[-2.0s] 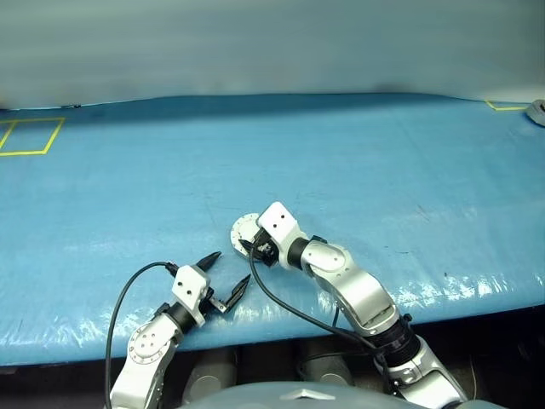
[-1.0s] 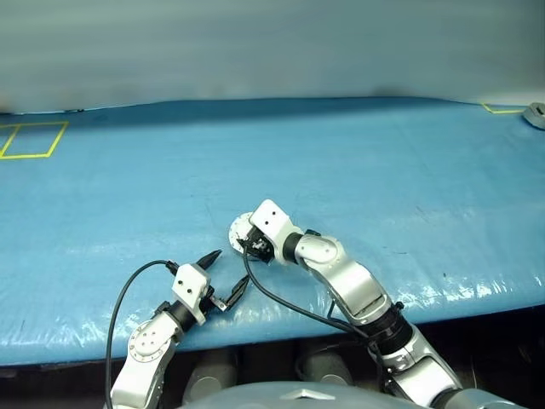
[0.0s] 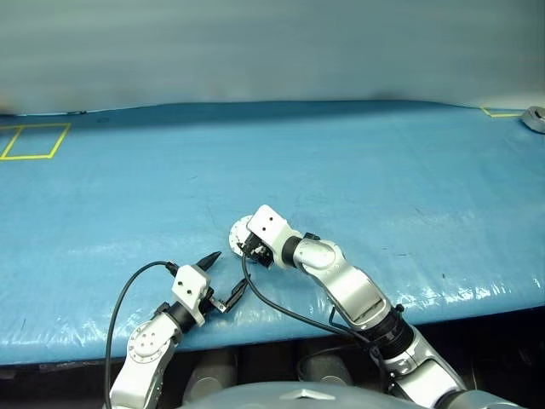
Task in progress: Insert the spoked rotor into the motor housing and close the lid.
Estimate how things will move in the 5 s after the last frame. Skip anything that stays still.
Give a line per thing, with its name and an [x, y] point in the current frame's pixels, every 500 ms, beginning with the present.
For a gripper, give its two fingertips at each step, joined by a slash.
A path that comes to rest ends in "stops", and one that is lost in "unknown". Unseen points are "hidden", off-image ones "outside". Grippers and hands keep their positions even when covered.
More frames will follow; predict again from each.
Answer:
round gray housing lid: [250, 235] [251, 233] [253, 226] [256, 225] [256, 226] [255, 226] [256, 226] [258, 226] [262, 228] [267, 230] [272, 232]
round gray motor housing: [251, 240] [252, 239] [254, 232] [256, 230] [257, 231] [256, 231] [257, 231] [259, 231] [263, 233] [268, 235] [272, 238]
left gripper: [221, 251]/[250, 274] [222, 251]/[251, 273] [222, 250]/[251, 273] [218, 243]/[247, 262] [203, 217]/[231, 222] [218, 218]/[231, 214] [232, 229]/[241, 224] [235, 227]/[244, 222] [240, 229]/[247, 223] [245, 232]/[252, 226] [251, 234]/[257, 228]
right gripper: [237, 244]/[260, 225] [238, 237]/[263, 220] [240, 235]/[264, 217] [242, 232]/[267, 215] [243, 231]/[268, 215] [242, 231]/[267, 215] [242, 231]/[267, 215] [243, 231]/[268, 215] [253, 229]/[278, 217] [265, 227]/[290, 220] [278, 225]/[302, 223]

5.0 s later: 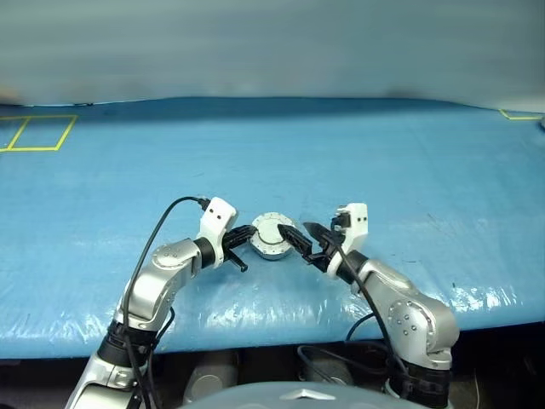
round gray housing lid: [272, 232] [271, 232] [270, 232] [266, 219] [264, 204] [242, 193] [237, 197] [232, 198] [222, 204] [226, 202] [204, 164]
round gray motor housing: [272, 238] [271, 238] [270, 238] [267, 225] [265, 209] [243, 199] [238, 203] [233, 203] [223, 209] [227, 208] [205, 169]
left gripper: [251, 234]/[257, 228] [250, 234]/[256, 228] [249, 234]/[255, 228] [237, 229]/[243, 222] [226, 221]/[231, 211] [225, 218]/[221, 195] [227, 218]/[218, 191] [233, 227]/[226, 203] [227, 217]/[226, 193] [229, 216]/[229, 193] [207, 170]/[207, 156]
right gripper: [278, 225]/[302, 223] [283, 225]/[299, 233] [281, 227]/[288, 239] [280, 217]/[285, 230] [279, 203]/[282, 216] [257, 190]/[262, 206] [252, 195]/[258, 212] [250, 197]/[255, 213] [240, 202]/[245, 218] [243, 206]/[250, 220] [270, 236]/[301, 221]

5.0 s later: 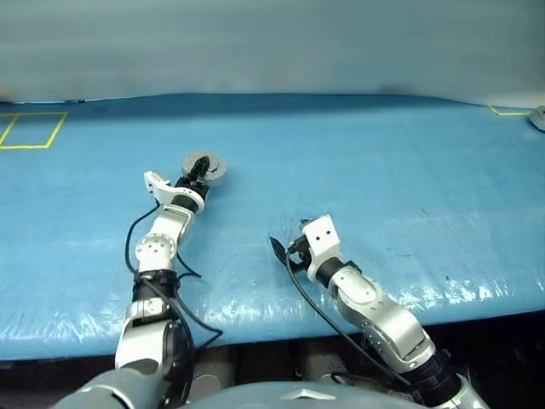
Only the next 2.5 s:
round gray housing lid: [204, 164] [219, 161] [202, 173] [208, 172] [214, 170] [214, 170]
round gray motor housing: [205, 169] [219, 166] [203, 179] [209, 178] [214, 176] [214, 176]
left gripper: [207, 170]/[207, 156] [222, 168]/[222, 153] [199, 193]/[204, 181] [205, 213]/[225, 218] [209, 232]/[240, 250] [206, 233]/[236, 251]
right gripper: [270, 236]/[301, 221] [275, 239]/[307, 221] [271, 245]/[301, 226] [271, 249]/[301, 230] stops

